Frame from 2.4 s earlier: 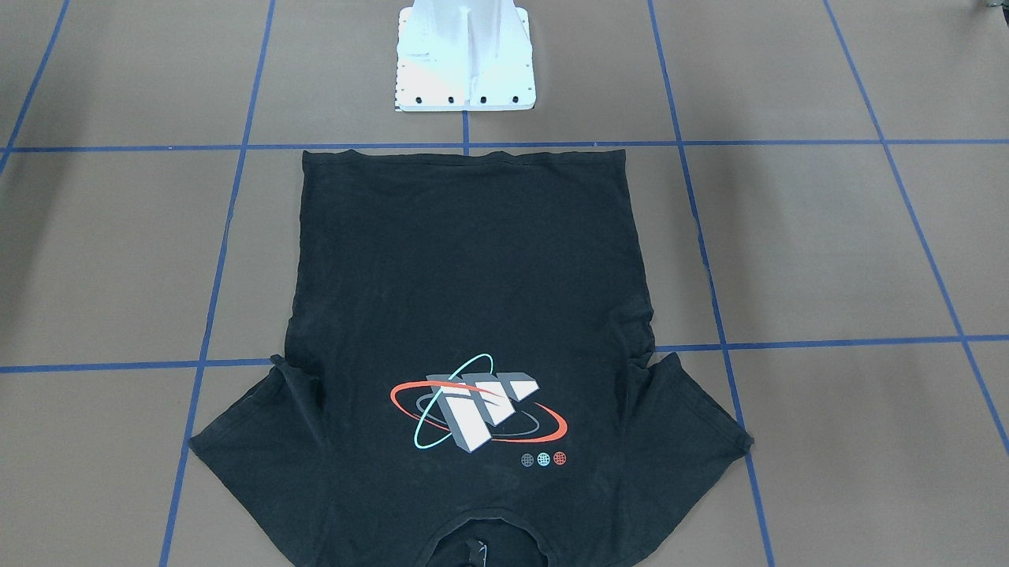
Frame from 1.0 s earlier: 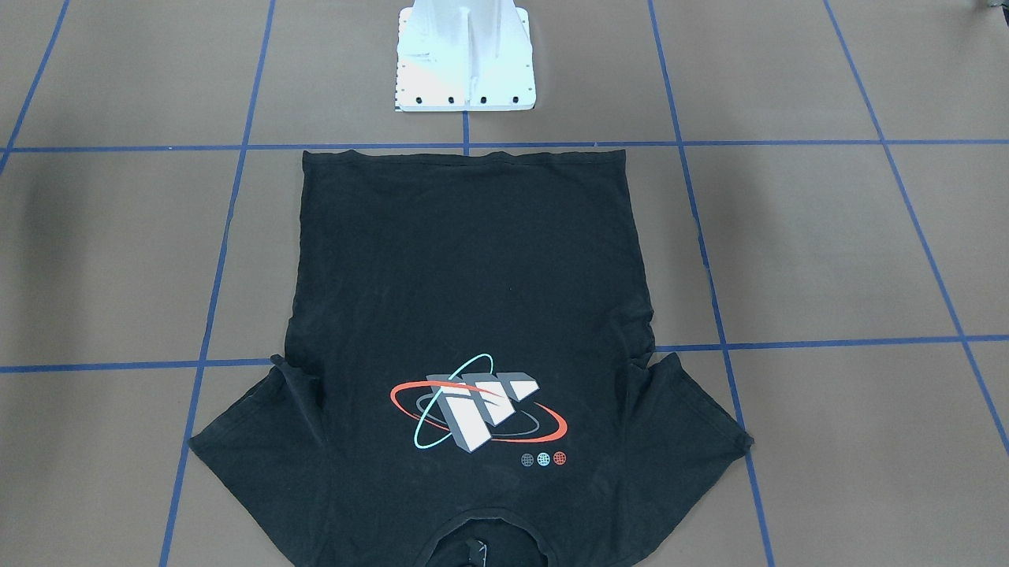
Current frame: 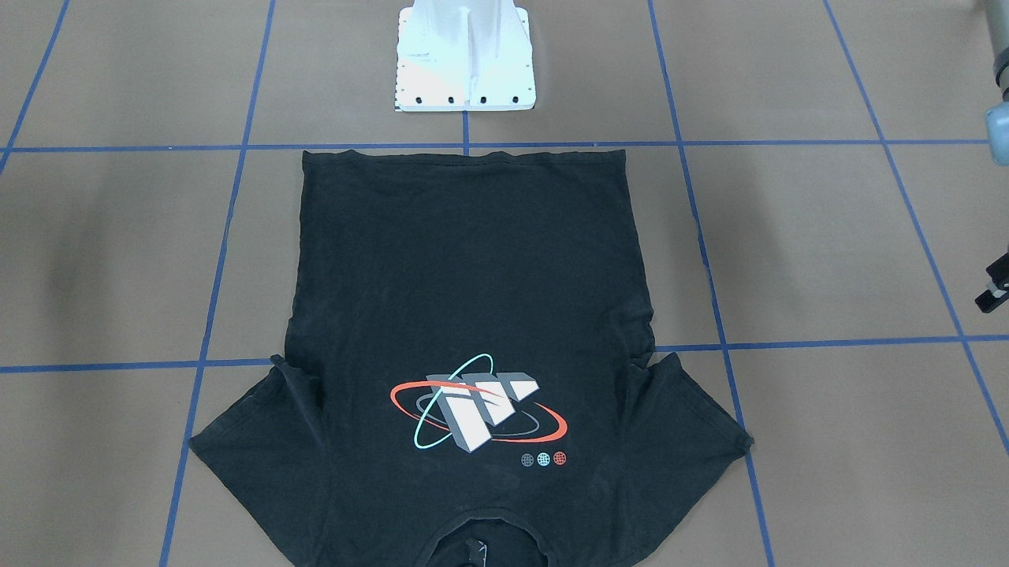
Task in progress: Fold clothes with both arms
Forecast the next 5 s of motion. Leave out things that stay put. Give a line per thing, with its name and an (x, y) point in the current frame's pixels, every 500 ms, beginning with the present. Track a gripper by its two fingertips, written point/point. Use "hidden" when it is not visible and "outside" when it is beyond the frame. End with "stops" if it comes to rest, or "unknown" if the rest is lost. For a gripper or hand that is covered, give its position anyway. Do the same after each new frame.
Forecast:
robot's left gripper: outside/(975, 318) (958, 358)/(901, 345) (871, 390)/(823, 385) (831, 412)/(784, 410) (821, 416)/(774, 414) stops
robot's right gripper: outside (19, 393)/outside (112, 429)/(43, 439) (204, 443)/(142, 453) (218, 436)/(163, 451) (220, 440)/(172, 455) (221, 443)/(182, 455) (227, 438)/(188, 451) (224, 437)/(193, 448) (206, 445)/(205, 445) (228, 455)/(227, 455)

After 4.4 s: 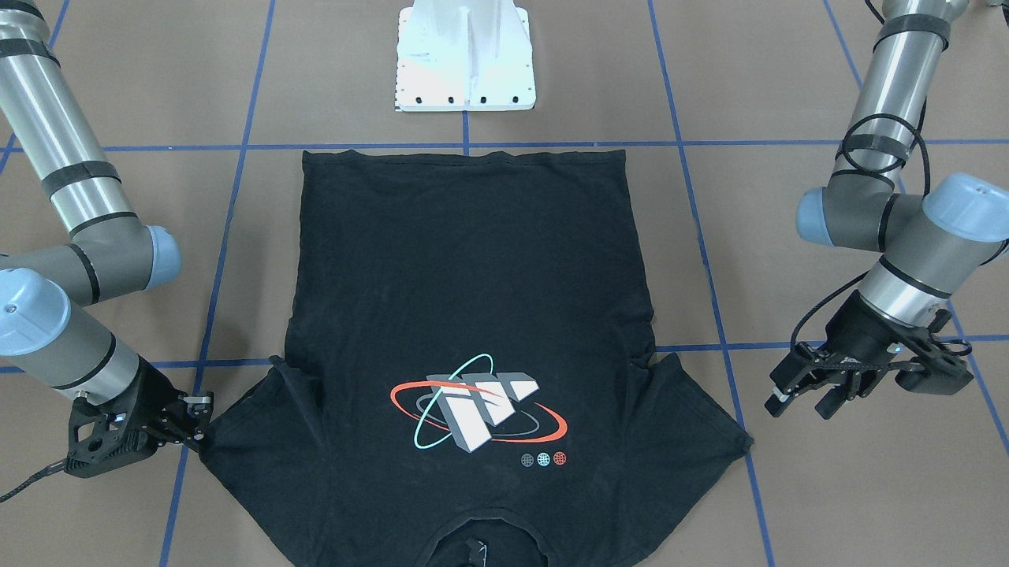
robot's left gripper: (818, 415)/(771, 412) (818, 415)/(771, 412) (818, 415)/(771, 412) (818, 415)/(771, 413) (817, 416)/(770, 413) (817, 416)/(770, 413) (817, 416)/(770, 413) (808, 416)/(761, 413) (759, 412)/(710, 408) (773, 440)/(724, 440) (775, 443)/(728, 443)
robot's right gripper: (206, 444)/(204, 445) (222, 453)/(221, 454) (296, 456)/(294, 456) (367, 456)/(366, 456) (376, 473)/(375, 473) (393, 469)/(392, 470) (419, 457)/(398, 464) (425, 464)/(360, 479) (398, 480)/(327, 488) stops

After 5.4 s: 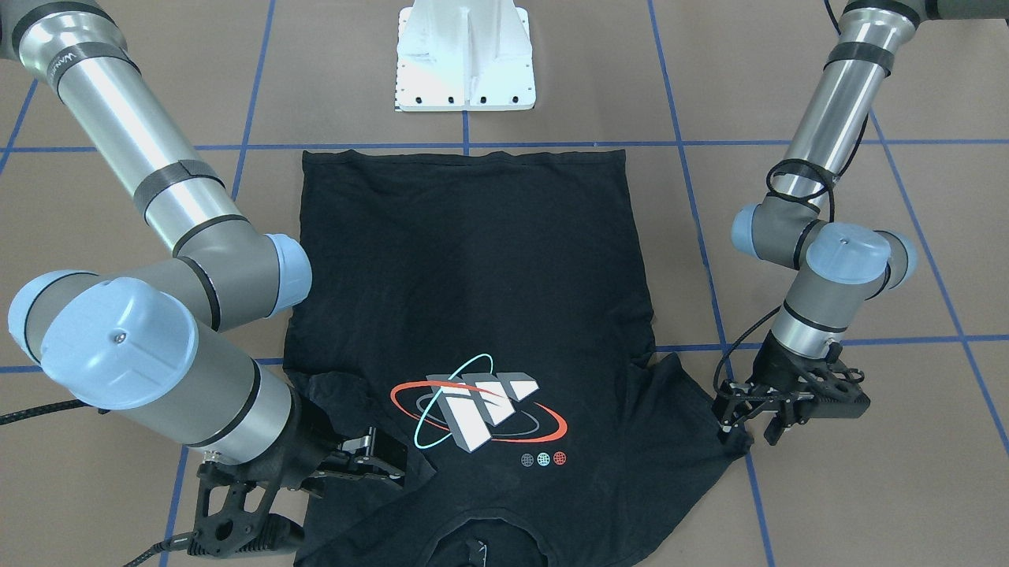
robot's left gripper: (767, 442)/(724, 443) (769, 444)/(729, 445) (763, 447)/(729, 447) (755, 446)/(725, 446) (756, 446)/(727, 445) (754, 446)/(729, 446) (747, 446)/(735, 446) (734, 445)/(733, 445) (681, 435)/(681, 435) (558, 427)/(558, 427) (528, 426)/(527, 426)
robot's right gripper: (398, 480)/(327, 488) (398, 480)/(327, 488) (399, 479)/(328, 488) (397, 480)/(326, 488) (396, 480)/(325, 488) (396, 480)/(325, 488) (396, 480)/(325, 488) (394, 482)/(323, 490) (391, 483)/(320, 490) (387, 483)/(316, 491) (377, 486)/(307, 493)

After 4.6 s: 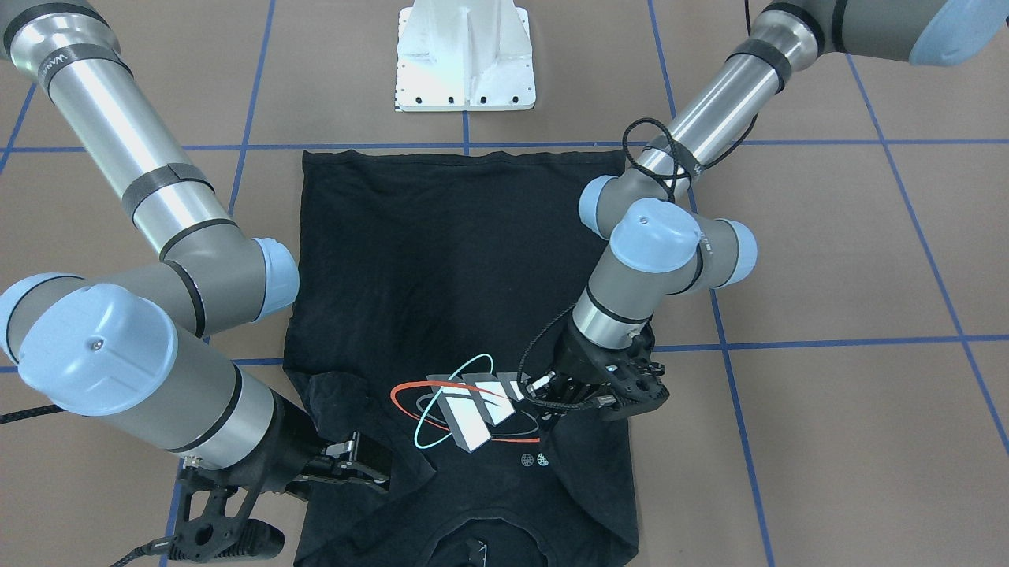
robot's left gripper: (547, 427)/(546, 427) (528, 426)/(526, 426) (532, 412)/(494, 417) (547, 328)/(495, 322) (635, 234)/(592, 222) (693, 195)/(655, 183) (680, 173)/(645, 161) (645, 158)/(610, 148) (635, 157)/(601, 148) (628, 161)/(594, 153) (623, 162)/(594, 155)
robot's right gripper: (385, 483)/(314, 491) (377, 486)/(306, 493) (378, 478)/(308, 486) (338, 403)/(278, 412) (288, 328)/(241, 328) (279, 254)/(236, 258) (291, 210)/(249, 215) (286, 187)/(244, 195) stops

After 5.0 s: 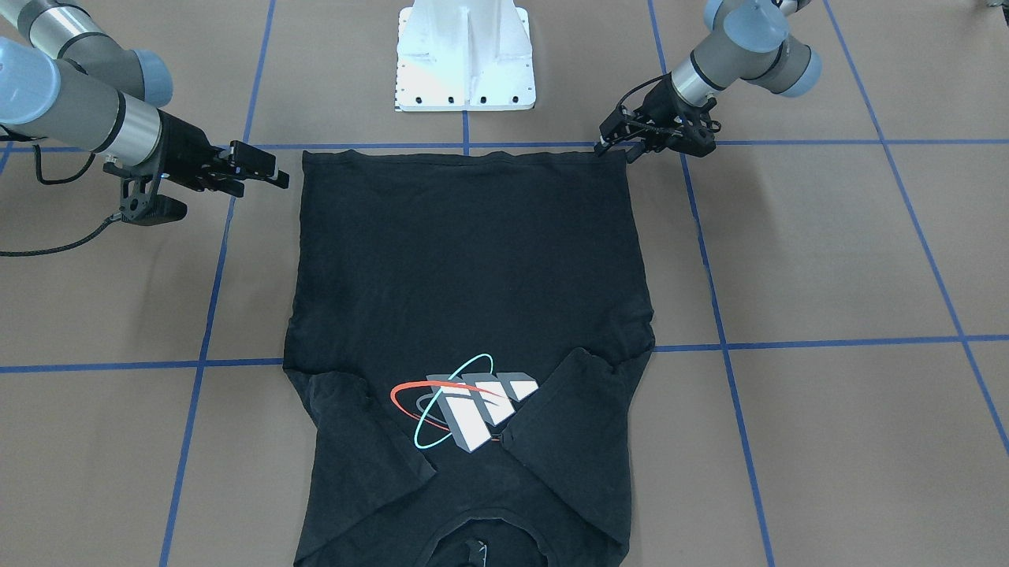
robot's left gripper: (623, 162)/(594, 155) (621, 161)/(594, 155) (610, 158)/(597, 155) (599, 150)/(598, 149) (600, 146)/(598, 145) stops
robot's right gripper: (287, 183)/(246, 192) (287, 183)/(246, 192) (287, 184)/(246, 193) (289, 184)/(248, 193) (324, 175)/(282, 186) (333, 167)/(292, 176) (336, 149)/(295, 158) (338, 144)/(301, 150) (331, 149)/(296, 154) (329, 156)/(299, 160) (322, 160)/(304, 162)

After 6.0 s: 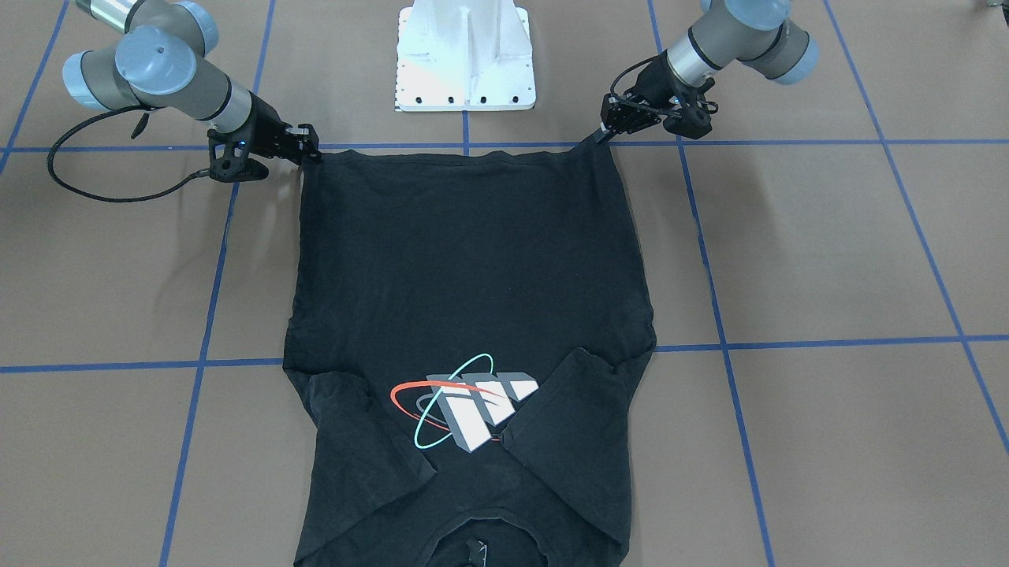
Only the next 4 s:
black printed T-shirt: (468, 364) (468, 363) (468, 361) (465, 340) (460, 298) (458, 274) (459, 263) (459, 288) (459, 310)
robot's left gripper: (595, 143)/(593, 143) (593, 142)/(592, 142) (592, 137)/(591, 137) (590, 107)/(588, 106) (590, 69)/(589, 69) (587, 24)/(586, 23) (590, 33)/(588, 32) (591, 98)/(589, 97) (639, 173)/(637, 172)
robot's right gripper: (321, 159)/(302, 161) (312, 160)/(310, 160) (314, 155)/(313, 155) (305, 119)/(304, 119) (285, 70)/(284, 71) (290, 42)/(289, 42) (305, 91)/(304, 91) (301, 172)/(300, 172) (263, 231)/(262, 231)

